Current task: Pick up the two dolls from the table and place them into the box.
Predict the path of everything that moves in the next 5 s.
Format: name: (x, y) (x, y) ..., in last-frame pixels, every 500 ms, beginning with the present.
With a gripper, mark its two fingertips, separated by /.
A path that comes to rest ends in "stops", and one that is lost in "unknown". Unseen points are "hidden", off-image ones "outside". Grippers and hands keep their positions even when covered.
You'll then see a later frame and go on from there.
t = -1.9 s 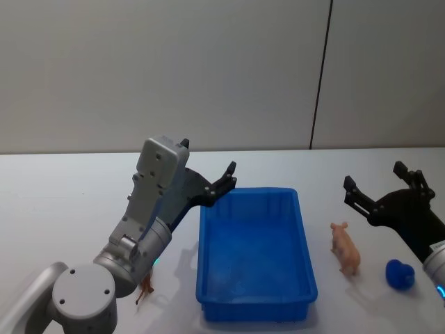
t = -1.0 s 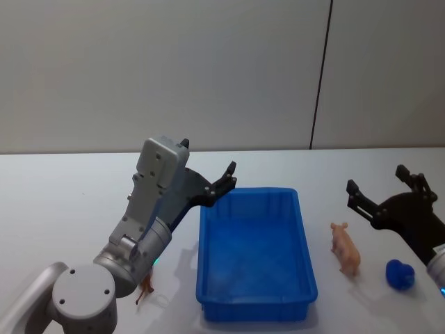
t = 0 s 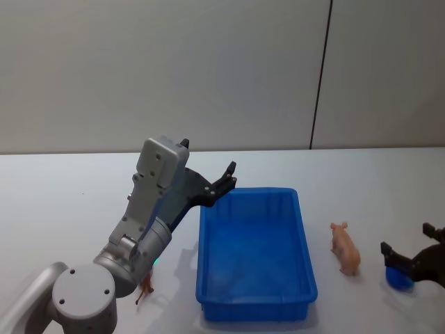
blue rubber duck: (400, 275) (400, 274) (400, 274) (398, 267) (387, 238) (362, 216) (317, 230) (275, 278) (287, 282) stops
right gripper: (384, 244)/(426, 225) (387, 257)/(421, 240) (390, 270)/(417, 255) (391, 274)/(411, 262) (382, 245)/(400, 234) (358, 224)/(376, 216) (311, 229)/(330, 219) (262, 250)/(280, 231) (254, 254)/(282, 222) (293, 245)/(325, 217) (327, 247)/(364, 225)

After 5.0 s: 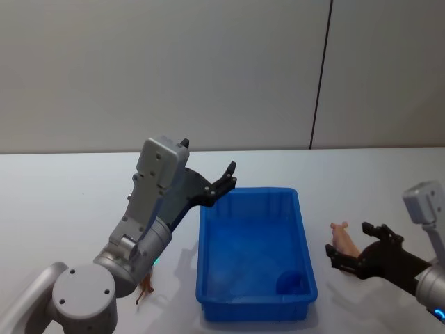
pink toy pig: (345, 248) (345, 248) (345, 248) (346, 232) (335, 203) (298, 203) (258, 222) (226, 239) stops
left gripper: (186, 141)/(234, 164) (186, 141)/(234, 164) (186, 141)/(234, 164) (186, 141)/(234, 164) (186, 141)/(234, 164) (186, 141)/(234, 164) (186, 141)/(234, 164) (186, 141)/(234, 164) (186, 141)/(234, 164) (185, 142)/(232, 165) (158, 174)/(207, 193)
right gripper: (327, 247)/(364, 225) (332, 257)/(366, 239) (338, 259)/(362, 247) (342, 243)/(360, 235) (333, 218)/(350, 208) (296, 216)/(314, 202) (273, 229)/(297, 208) (268, 241)/(300, 211) (314, 238)/(348, 211) (331, 239)/(366, 214) (336, 240)/(371, 214)

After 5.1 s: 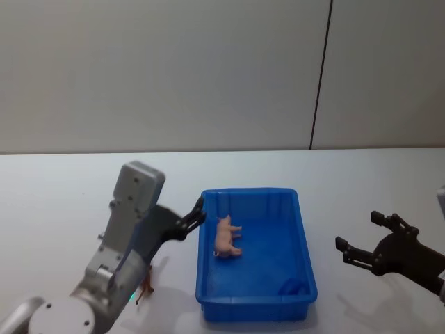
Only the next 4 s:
brown toy lion: (142, 260) (142, 260) (142, 260) (141, 260) (140, 257) (146, 245) (171, 213) (220, 213) (250, 253)
left gripper: (153, 180)/(202, 199) (122, 223)/(172, 239) (110, 249)/(158, 262) (118, 255)/(158, 266) (129, 259)/(154, 264) (134, 254)/(157, 255) (159, 222)/(181, 225) (206, 208)/(226, 224) (222, 199)/(254, 222)

